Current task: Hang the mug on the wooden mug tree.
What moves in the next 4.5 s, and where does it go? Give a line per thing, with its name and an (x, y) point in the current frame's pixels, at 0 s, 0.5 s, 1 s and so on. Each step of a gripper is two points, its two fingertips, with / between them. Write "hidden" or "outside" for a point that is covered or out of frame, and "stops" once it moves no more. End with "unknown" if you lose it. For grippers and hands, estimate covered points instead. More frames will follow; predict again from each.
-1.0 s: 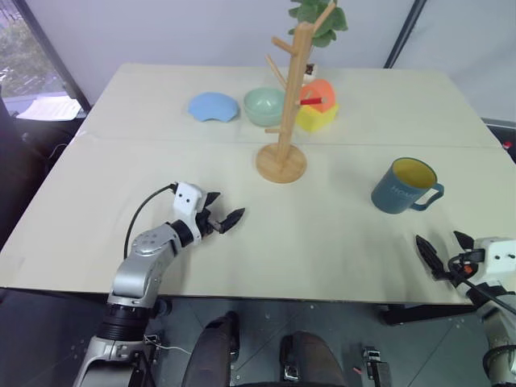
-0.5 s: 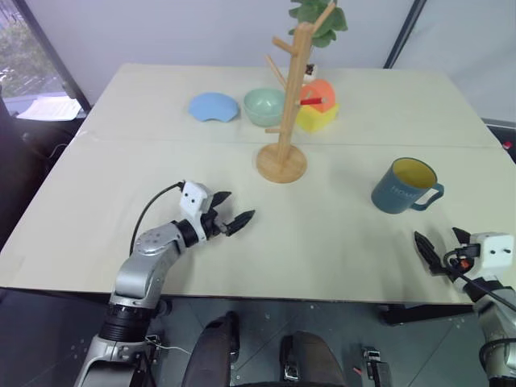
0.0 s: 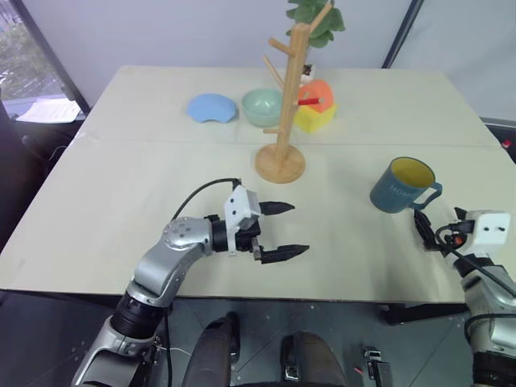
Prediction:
teal mug with yellow interior: (406, 185) (406, 185) (406, 185) (360, 189) (323, 154) (305, 132) (310, 124) (322, 127) (305, 117) (301, 124)
left gripper: (295, 207)/(310, 247) (295, 207)/(310, 248) (294, 207)/(308, 248) (277, 193)/(293, 231) (249, 172)/(270, 205) (235, 159)/(258, 190) (234, 158)/(257, 189) stops
right gripper: (415, 209)/(455, 207) (414, 203)/(452, 203) (417, 201)/(432, 200) (379, 179)/(385, 175) (339, 132)/(342, 127) (317, 106)/(320, 102) (322, 98)/(325, 94) (335, 102)/(339, 98) (317, 92)/(320, 87) (312, 103)/(329, 72)

